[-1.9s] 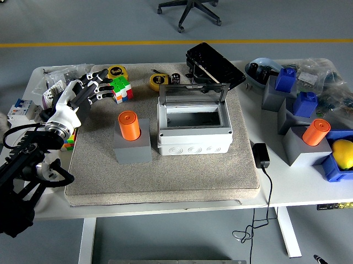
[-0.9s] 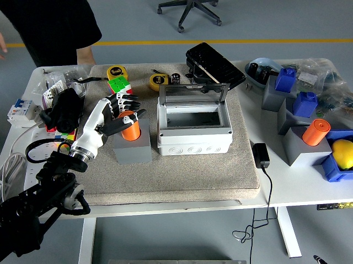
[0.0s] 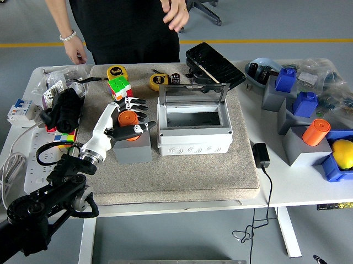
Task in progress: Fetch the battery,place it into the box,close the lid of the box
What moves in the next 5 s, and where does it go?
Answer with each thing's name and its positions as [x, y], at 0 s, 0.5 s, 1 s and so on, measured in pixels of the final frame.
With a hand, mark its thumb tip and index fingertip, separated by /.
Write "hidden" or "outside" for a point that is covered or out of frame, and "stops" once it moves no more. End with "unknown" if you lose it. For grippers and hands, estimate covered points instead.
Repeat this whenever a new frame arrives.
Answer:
orange cylindrical battery: [129, 125] [131, 125] [133, 126] [134, 126] [145, 114] [178, 109] [194, 108] [199, 109] [194, 117] [196, 118] [197, 118]
left robot hand: [155, 123]/[146, 102] [157, 121]/[147, 117] [156, 118]/[147, 118] [155, 115]/[146, 118] [168, 105]/[158, 106] [206, 108]/[194, 102] [221, 111]/[212, 98] [225, 117]/[220, 97] [222, 124]/[223, 98] [232, 112]/[233, 85] [222, 93]/[216, 62]
human hand with bracelet on the left: [85, 59]/[83, 64] [111, 42]/[108, 46] [112, 47]/[109, 52] [112, 51]/[110, 56] [112, 51]/[111, 56] stops
human hand with watch on the right: [166, 11]/[165, 21] [180, 82]/[188, 96] stops

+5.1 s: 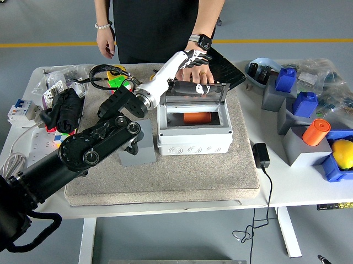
transparent hinged box lid: [194, 94] [194, 96] [195, 99] [195, 105] [194, 115] stops
left robot hand: [220, 89]/[211, 57] [213, 99]/[205, 72] [220, 110]/[213, 84] [222, 121]/[216, 95] [222, 129]/[217, 106] [167, 65]/[161, 48] [89, 52]/[81, 43] [55, 49]/[47, 43] [46, 46]/[39, 41] [39, 45]/[32, 40] [29, 46]/[22, 42]
human hand with bracelet on the left: [113, 53]/[111, 58] [114, 54]/[112, 59] [113, 54]/[112, 59] [114, 54]/[112, 59] [114, 55]/[113, 60] [120, 39]/[119, 43] [71, 22]/[70, 26] [18, 14]/[15, 19] outside outside outside
human hand with watch on the right: [179, 81]/[186, 95] [176, 80]/[184, 91] [176, 79]/[184, 91] [177, 80]/[184, 92] [176, 80]/[184, 95] [178, 82]/[185, 98] [128, 59]/[138, 69] [61, 28]/[67, 31] outside outside outside

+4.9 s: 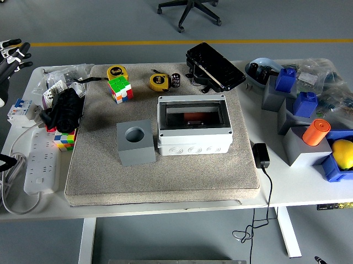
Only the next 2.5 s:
left robot hand: [28, 45]/[21, 41] [35, 50]/[28, 47] [32, 50]/[25, 47] [31, 48]/[24, 45] [32, 45]/[26, 42] [33, 44]/[26, 42]

